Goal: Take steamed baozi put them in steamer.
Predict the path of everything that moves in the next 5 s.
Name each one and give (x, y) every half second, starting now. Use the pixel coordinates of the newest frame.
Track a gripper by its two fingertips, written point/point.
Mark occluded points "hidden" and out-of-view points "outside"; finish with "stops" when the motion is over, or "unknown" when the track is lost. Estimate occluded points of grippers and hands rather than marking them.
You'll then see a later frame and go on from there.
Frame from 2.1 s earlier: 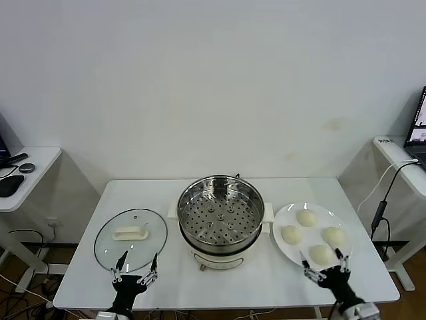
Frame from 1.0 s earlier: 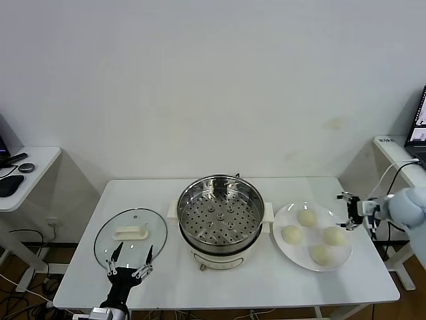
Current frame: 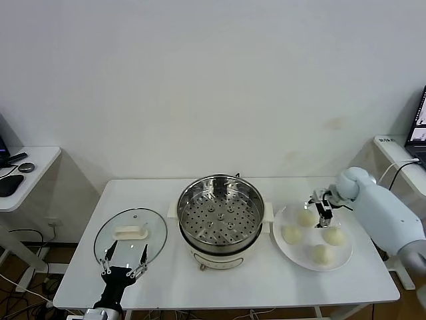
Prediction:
white baozi: (306, 217) (306, 217) (306, 212) (295, 189) (244, 169) (220, 189) (219, 197) stops
robot's left gripper: (115, 241)/(144, 245) (114, 241)/(143, 245) (114, 240)/(143, 244) (115, 239)/(145, 243) (111, 239)/(140, 242) (103, 241)/(133, 243) (102, 242)/(132, 243) (102, 240)/(132, 242) (101, 234)/(132, 237) (99, 233)/(130, 236) (93, 235)/(124, 237)
robot's right gripper: (307, 208)/(313, 228) (305, 211)/(310, 227) (306, 209)/(309, 221) (292, 172)/(296, 185) (235, 166)/(243, 178) (213, 188)/(225, 195) (211, 196)/(226, 200) (206, 186)/(229, 193) (254, 174)/(271, 196) (301, 203)/(311, 228) (302, 217)/(309, 240)

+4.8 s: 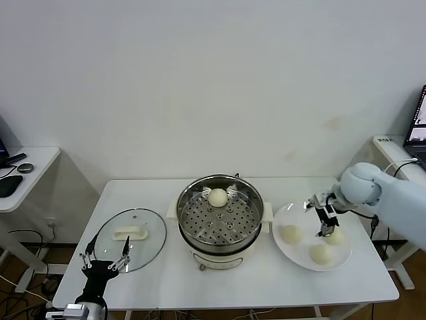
white baozi: (291, 234) (291, 234) (291, 234) (290, 233) (298, 205) (248, 188) (221, 189) (209, 202) (196, 215) stops
robot's left gripper: (96, 234)/(126, 236) (91, 235)/(122, 237) (90, 235)/(121, 237) (89, 235)/(120, 236) (91, 231)/(122, 232) (92, 227)/(123, 228) (85, 226)/(116, 226) (82, 227)/(114, 227) (83, 227)/(114, 227) (88, 225)/(119, 226) (91, 225)/(122, 227)
robot's right gripper: (306, 214)/(314, 238) (293, 221)/(300, 243) (288, 225)/(293, 244) (290, 229)/(292, 240) (295, 197)/(298, 208) (249, 173)/(251, 186) (204, 190)/(205, 203) (196, 206)/(196, 218) (198, 202)/(199, 223) (233, 189)/(238, 213) (303, 203)/(313, 230)

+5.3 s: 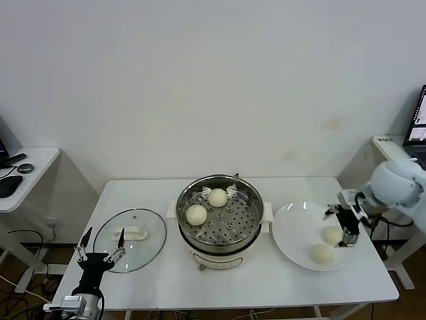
white baozi: (322, 254) (322, 254) (322, 254) (322, 254) (321, 245) (303, 209) (250, 195) (228, 213) (213, 226) stops
robot's left gripper: (90, 227)/(121, 229) (84, 230)/(115, 231) (81, 231)/(113, 232) (80, 232)/(112, 233) (80, 230)/(112, 231) (83, 225)/(115, 227) (78, 226)/(111, 227) (74, 226)/(107, 226) (73, 227)/(106, 227) (74, 228)/(107, 227) (77, 223)/(110, 224)
robot's right gripper: (325, 223)/(335, 250) (327, 235)/(335, 261) (315, 239)/(322, 263) (317, 249)/(321, 265) (321, 248)/(324, 258) (298, 198)/(302, 209) (236, 196)/(243, 205) (208, 220)/(219, 226) (208, 229)/(221, 233) (205, 228)/(228, 235) (223, 202)/(247, 218)

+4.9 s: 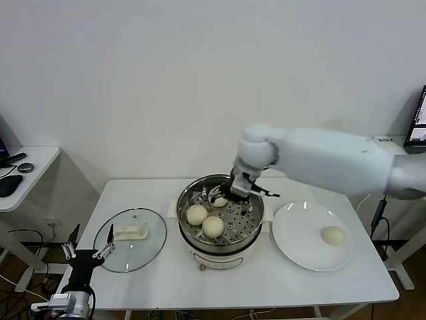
white baozi: (333, 235) (333, 235) (333, 235) (333, 235) (333, 235) (333, 235) (334, 230) (307, 213) (261, 189) (246, 194) (240, 205)
robot's left gripper: (76, 224)/(109, 225) (84, 221)/(116, 222) (88, 224)/(120, 225) (84, 225)/(115, 226) (83, 226)/(115, 227) (82, 227)/(114, 228) (82, 226)/(114, 227) (87, 221)/(119, 222) (86, 223)/(118, 224) (81, 224)/(113, 225) (80, 223)/(113, 224)
robot's right gripper: (214, 207)/(239, 221) (288, 196)/(302, 221) (341, 217)/(348, 243) (344, 226)/(348, 250) (335, 225)/(338, 247) (332, 229)/(333, 244) (333, 231)/(334, 239) (317, 198)/(318, 206) (262, 179)/(262, 188) (241, 196)/(241, 205) (237, 207)/(237, 217)

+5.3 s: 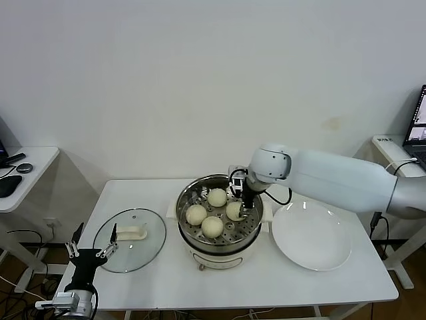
glass lid with cream handle: (130, 240) (130, 240) (130, 240) (130, 240) (130, 240) (130, 240) (130, 240) (128, 240) (126, 240) (117, 229) (124, 210)
robot's left gripper: (80, 223)/(113, 224) (82, 221)/(114, 222) (86, 220)/(118, 222) (88, 222)/(119, 224) (89, 217)/(116, 228) (116, 217)/(124, 233) (122, 219)/(125, 236) (126, 212)/(128, 228) (126, 216)/(127, 222) (116, 211)/(117, 213) (103, 180)/(104, 182)
robot's right gripper: (239, 200)/(239, 219) (244, 188)/(242, 213) (262, 162)/(249, 186) (298, 160)/(272, 176) (375, 207)/(339, 210) (412, 232)/(371, 229) (422, 242)/(380, 237) (421, 246)/(379, 241) (414, 245)/(373, 241) (401, 247)/(362, 244) (374, 247)/(339, 246)

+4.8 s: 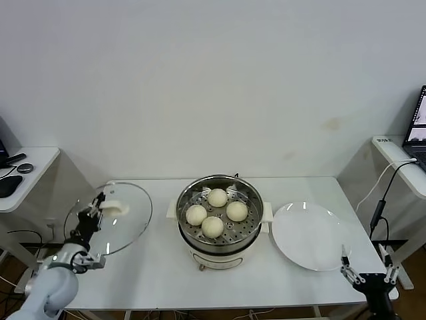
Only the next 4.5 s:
glass lid with cream handle: (109, 219) (147, 197) (194, 201) (215, 205) (220, 208) stops
robot's left gripper: (103, 195)/(104, 197) (135, 168)/(137, 171) (191, 173)/(191, 175) (215, 174)/(215, 176) (217, 179)/(217, 181) (217, 181)/(217, 184) (214, 177)/(216, 189) (193, 189)/(213, 209) (133, 229)/(164, 237) (114, 257)/(143, 260)
robot's right gripper: (386, 247)/(350, 246) (360, 247)/(327, 248) (346, 249)/(315, 251) (342, 249)/(311, 252) (339, 250)/(309, 253) (337, 251)/(307, 254) (336, 252)/(306, 256) (336, 252)/(306, 256) (328, 254)/(299, 257) (321, 260)/(292, 263)

